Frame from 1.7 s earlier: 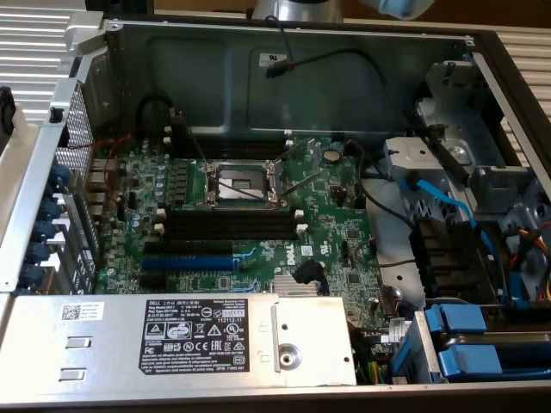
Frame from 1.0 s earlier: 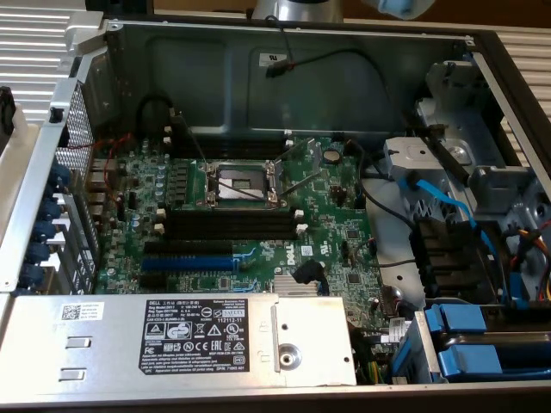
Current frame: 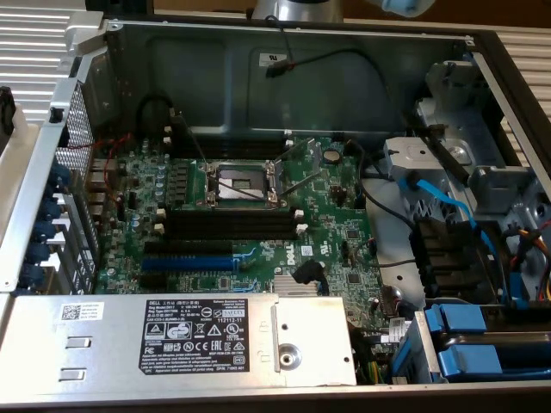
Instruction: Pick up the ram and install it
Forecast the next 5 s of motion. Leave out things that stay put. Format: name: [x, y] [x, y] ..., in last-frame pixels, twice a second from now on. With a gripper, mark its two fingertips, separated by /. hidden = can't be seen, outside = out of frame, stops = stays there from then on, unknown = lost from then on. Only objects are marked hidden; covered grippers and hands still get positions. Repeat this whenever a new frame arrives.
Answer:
green RAM stick: hidden hidden hidden hidden [216, 0] [216, 3] [220, 9] [224, 12] [225, 13] stops
gripper: outside outside outside outside outside outside outside/[208, 0] outside/[212, 2] outside outside [217, 5]/[216, 7]

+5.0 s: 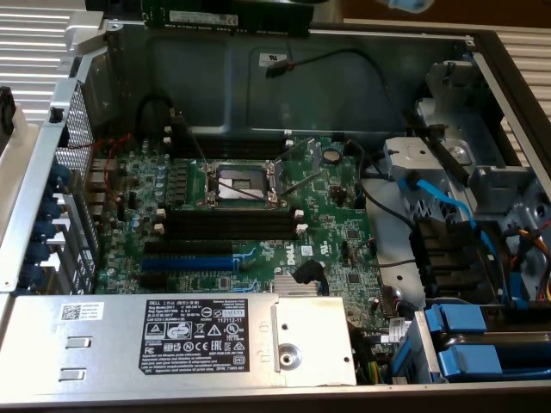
green RAM stick: [227, 16] [228, 20] [228, 23] [228, 24] [228, 24] [228, 24] [228, 24] [225, 29] [224, 33] [223, 36] [222, 45]
gripper: [217, 5]/[216, 7] [217, 14]/[217, 16] [218, 15]/[218, 17] [218, 15]/[218, 17] [218, 15]/[218, 17] [218, 15]/[218, 17] [218, 15]/[218, 17] [215, 18]/[215, 20] [213, 22]/[213, 24] [212, 26]/[212, 28] [211, 33]/[211, 35]

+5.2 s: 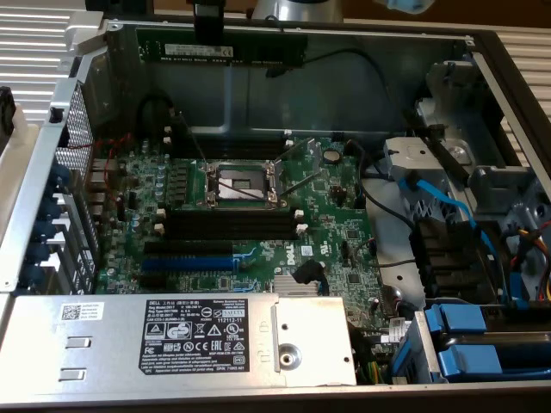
green RAM stick: [221, 48] [220, 54] [220, 62] [222, 73] [224, 83] [227, 94] [228, 104] [229, 114] [230, 124] [231, 134] [231, 143]
gripper: [211, 37]/[211, 39] [210, 43]/[210, 44] [210, 52]/[210, 54] [210, 67]/[210, 68] [212, 77]/[212, 78] [217, 86]/[217, 87] [219, 95]/[219, 96] [219, 107]/[219, 109] [221, 116]/[221, 117] [222, 124]/[222, 126] [223, 134]/[223, 136]

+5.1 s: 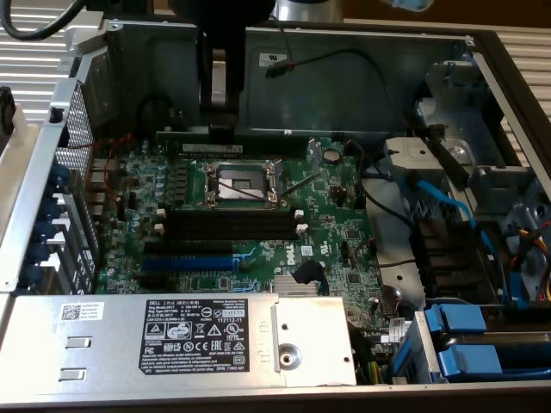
green RAM stick: [232, 145] [233, 152] [234, 158] [235, 165] [235, 170] [235, 175] [235, 181] [235, 186] [234, 193] [233, 196] [232, 198]
gripper: [223, 137]/[223, 138] [225, 149]/[225, 151] [227, 157]/[226, 159] [226, 156]/[226, 158] [226, 161]/[226, 162] [226, 165]/[226, 166] [226, 171]/[226, 172] [226, 178]/[226, 180] [226, 186]/[226, 188] [225, 190]/[225, 192] [223, 191]/[223, 193]

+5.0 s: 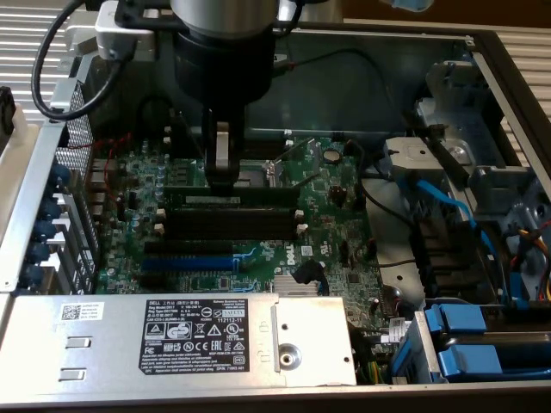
green RAM stick: [232, 198] [232, 201] [232, 203] [232, 206] [232, 208] [232, 209] stops
gripper: [223, 191]/[223, 193] [223, 192]/[223, 194] [224, 196]/[224, 198] [224, 201]/[224, 203] [224, 201]/[224, 203] [224, 202]/[224, 204] [224, 204]/[224, 206] stops

